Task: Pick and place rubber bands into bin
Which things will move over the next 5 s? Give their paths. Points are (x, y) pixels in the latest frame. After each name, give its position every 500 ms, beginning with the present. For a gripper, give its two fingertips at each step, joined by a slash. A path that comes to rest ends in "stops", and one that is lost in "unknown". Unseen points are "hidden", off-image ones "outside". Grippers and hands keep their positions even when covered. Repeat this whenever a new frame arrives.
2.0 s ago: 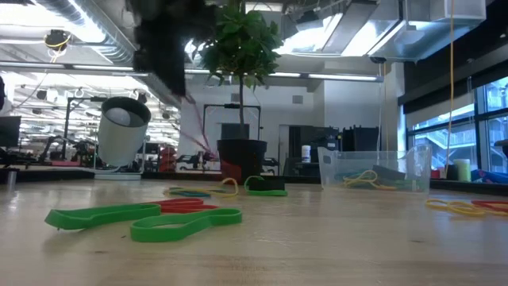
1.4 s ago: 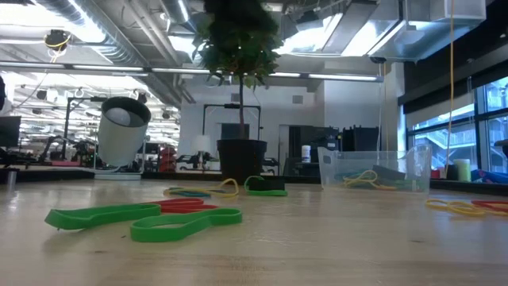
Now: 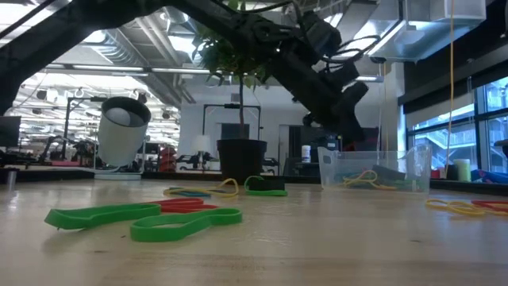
red rubber band: (363, 154) (364, 165) stops
blue rubber band: hidden hidden hidden hidden hidden hidden (342, 110) (348, 119) (390, 152) (409, 171) (411, 177)
robot's left gripper: (361, 141)/(363, 141) (340, 101)/(350, 96) (292, 55)/(292, 55) (191, 61)/(191, 61) (149, 32)/(149, 32) (144, 41)/(143, 41) (147, 43)/(147, 43) (153, 47)/(152, 47) (156, 50)/(156, 50) stops
robot's right gripper: outside outside outside outside outside outside (359, 68)/(359, 68) (349, 94)/(349, 94) (393, 128)/(393, 128) (402, 155)/(404, 152) (385, 125)/(391, 123)

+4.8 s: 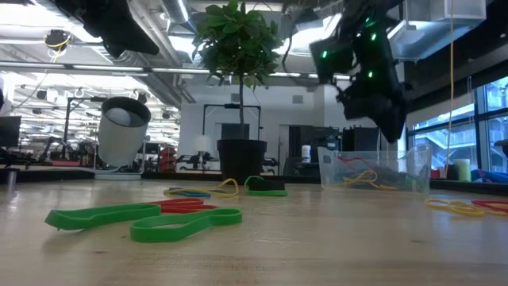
yellow rubber band: (203, 190) (203, 190) (203, 190) (203, 190) (204, 190) (211, 182) (244, 135) (296, 81) (342, 122) (351, 160) (354, 176)
robot's left gripper: (158, 52)/(158, 52) (156, 52)/(155, 51) (169, 88)/(165, 81) (200, 122)/(203, 120) (189, 182)/(192, 184) (178, 188)/(178, 188) (243, 82)/(243, 82) (308, 40)/(308, 40) (355, 77)/(355, 77) (352, 119)/(353, 119) (337, 107)/(347, 105)
robot's right gripper: (395, 145)/(400, 141) (352, 85)/(353, 85) (420, 66)/(420, 67) (498, 131)/(498, 131) outside outside outside outside (506, 125)/(506, 126) (490, 125)/(490, 126) (487, 127)/(486, 127)

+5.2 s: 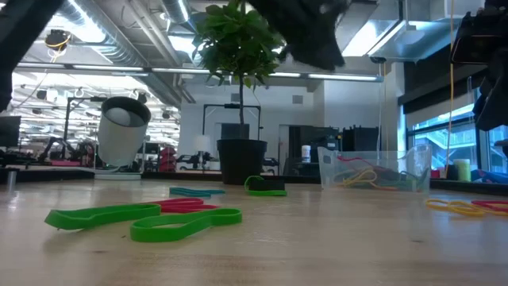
yellow rubber band: (464, 207) (464, 207) (464, 207) (457, 201) (421, 170) (386, 138) (361, 108) (350, 105) (350, 111) (365, 134) (381, 156)
red rubber band: (493, 206) (493, 206) (493, 206) (486, 205) (453, 201) (421, 196) (372, 182) (362, 193) (356, 199) stops
robot's left gripper: (335, 71)/(344, 68) (305, 61)/(306, 60) (227, 64)/(227, 64) (163, 66)/(163, 66) (150, 68)/(150, 68) (150, 68)/(149, 68) (150, 68)/(150, 68) (168, 66)/(168, 66) (175, 63)/(175, 63) stops
robot's right gripper: (487, 126)/(486, 127) (486, 123)/(486, 123) (441, 115)/(441, 115) (443, 179)/(451, 179) (429, 220)/(442, 218) (374, 126)/(374, 126) (347, 45)/(347, 45) (330, 46)/(330, 46) (341, 87)/(341, 87) (389, 122)/(389, 122) (393, 157)/(395, 157)

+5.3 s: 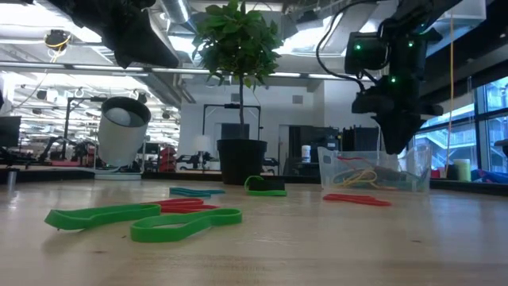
yellow rubber band: (390, 169) (387, 177) stops
blue rubber band: (195, 192) (195, 192) (196, 192) (197, 192) (210, 175) (241, 134) (271, 99) (291, 97) (298, 93) (324, 98) (354, 134)
robot's left gripper: (177, 66)/(177, 65) (177, 63)/(177, 61) (184, 125)/(183, 124) (180, 190)/(180, 191) (210, 170)/(211, 170) (279, 93)/(279, 93) (295, 69)/(296, 68) (301, 63)/(301, 63) (283, 72)/(286, 68) (221, 38)/(222, 36) (162, 37)/(162, 36)
robot's right gripper: (390, 156)/(397, 156) (365, 116)/(371, 117) (401, 83)/(401, 83) (450, 108)/(450, 109) (402, 117)/(403, 118) (334, 89)/(334, 93) (310, 64)/(306, 64) (302, 77)/(302, 77) (302, 78)/(302, 78) (316, 74)/(316, 74) (358, 113)/(358, 113)

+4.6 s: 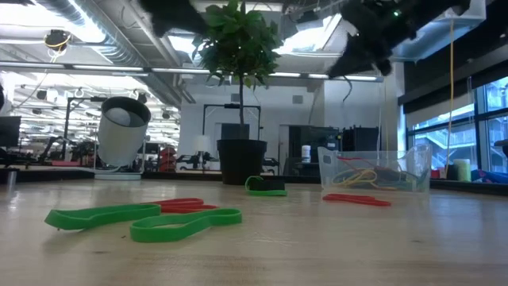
blue rubber band: (330, 100) (360, 142) (378, 168) stops
wide black rubber band: (267, 184) (267, 184) (267, 184) (267, 184) (267, 184) (267, 184) (267, 184) (272, 145) (278, 112) (293, 108) (331, 119)
green rubber band: (263, 188) (263, 188) (263, 188) (263, 188) (263, 188) (263, 188) (263, 188) (260, 156) (257, 143) (252, 189) (251, 189)
robot's left gripper: (208, 32)/(208, 32) (157, 41)/(157, 40) (149, 40)/(149, 40) (149, 42)/(149, 41) (153, 57)/(153, 57) (154, 59)/(154, 59) (153, 61)/(153, 61) stops
robot's right gripper: (325, 78)/(326, 78) (359, 122)/(359, 122) (358, 149)/(365, 150) (352, 103)/(360, 110) (306, 66)/(306, 67) (271, 102)/(273, 104) (257, 155)/(266, 157) (270, 194)/(272, 194) (268, 108)/(268, 109) (285, 108)/(286, 108) (325, 126)/(325, 126)

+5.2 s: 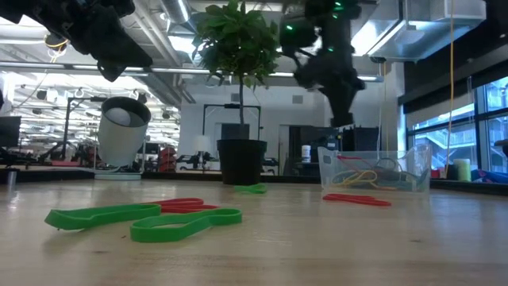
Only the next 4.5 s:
wide black rubber band: (342, 121) (352, 160) (352, 166) (352, 173) stops
green rubber band: (101, 216) (101, 216) (101, 216) (101, 216) (101, 216) (101, 216) (101, 216) (101, 216) (101, 216) (122, 200)
robot's left gripper: (150, 63)/(150, 62) (157, 67)/(157, 67) (158, 68)/(158, 68) (169, 75)/(169, 74) (177, 105)/(176, 105) (170, 102)/(170, 102) (162, 75)/(162, 75) (92, 82)/(92, 81) (104, 182)/(117, 181) (117, 217)/(119, 217)
robot's right gripper: (339, 127)/(339, 127) (347, 154)/(349, 154) (342, 151)/(349, 151) (352, 99)/(354, 101) (368, 78)/(368, 78) (391, 79)/(391, 79) (449, 89)/(449, 89) outside outside outside

